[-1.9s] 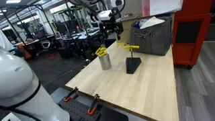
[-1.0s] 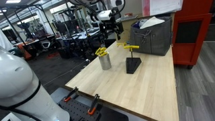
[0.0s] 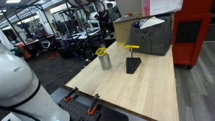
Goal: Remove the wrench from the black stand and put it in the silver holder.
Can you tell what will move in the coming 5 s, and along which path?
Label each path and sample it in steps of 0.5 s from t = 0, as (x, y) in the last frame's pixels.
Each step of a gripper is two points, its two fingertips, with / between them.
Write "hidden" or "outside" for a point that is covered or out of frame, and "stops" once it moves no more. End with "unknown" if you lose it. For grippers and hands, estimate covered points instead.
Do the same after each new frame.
yellow T-handle wrench: (132, 52) (132, 52) (132, 52) (132, 52) (132, 52) (132, 52) (132, 52) (131, 52) (131, 51) (130, 46) (125, 38)
gripper: (112, 37)/(106, 35) (110, 38)/(107, 36) (115, 39)/(114, 37) (119, 43)/(119, 40) (124, 45)/(124, 42) (128, 47)/(128, 44) (131, 49)/(132, 45) (130, 50)/(130, 49) (130, 49)/(131, 48) (129, 43)/(129, 42) (124, 36)/(124, 35)

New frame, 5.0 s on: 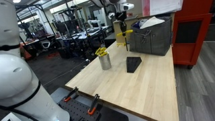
yellow T-handle wrench: (125, 38) (115, 37) (106, 39) (98, 41) (96, 43) (98, 42) (99, 41) (100, 42) (98, 40) (96, 39) (98, 35)
gripper: (124, 36)/(124, 35) (114, 34)/(113, 33) (105, 34)/(103, 34) (98, 39)/(96, 38) (96, 40)/(94, 40) (97, 38)/(95, 38) (100, 38)/(98, 38) (100, 39)/(98, 38) (98, 38)/(97, 38) (97, 35)/(96, 35) (98, 32)/(97, 31)

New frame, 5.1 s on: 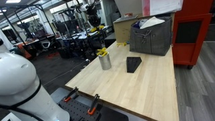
yellow T-handle wrench: (98, 34) (98, 33) (97, 35) (98, 37) (99, 39) (100, 42) (101, 44) (101, 47) (101, 48) (101, 50) (101, 52)
gripper: (99, 31)/(97, 31) (99, 29)/(97, 29) (96, 32)/(94, 32) (99, 35)/(97, 35) (100, 35)/(98, 35) (102, 35)/(100, 35) (102, 38)/(100, 38) (102, 43)/(100, 43) (102, 45)/(100, 45) (101, 48)/(99, 48) (101, 48)/(98, 49)

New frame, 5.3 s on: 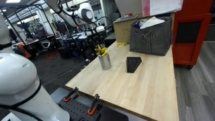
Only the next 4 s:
gripper: (101, 48)/(99, 49) (100, 46)/(98, 47) (101, 46)/(98, 48) (103, 43)/(94, 46) (106, 35)/(96, 37) (112, 34)/(102, 34) (111, 34)/(102, 34) (104, 27)/(97, 27) (99, 20)/(92, 21)

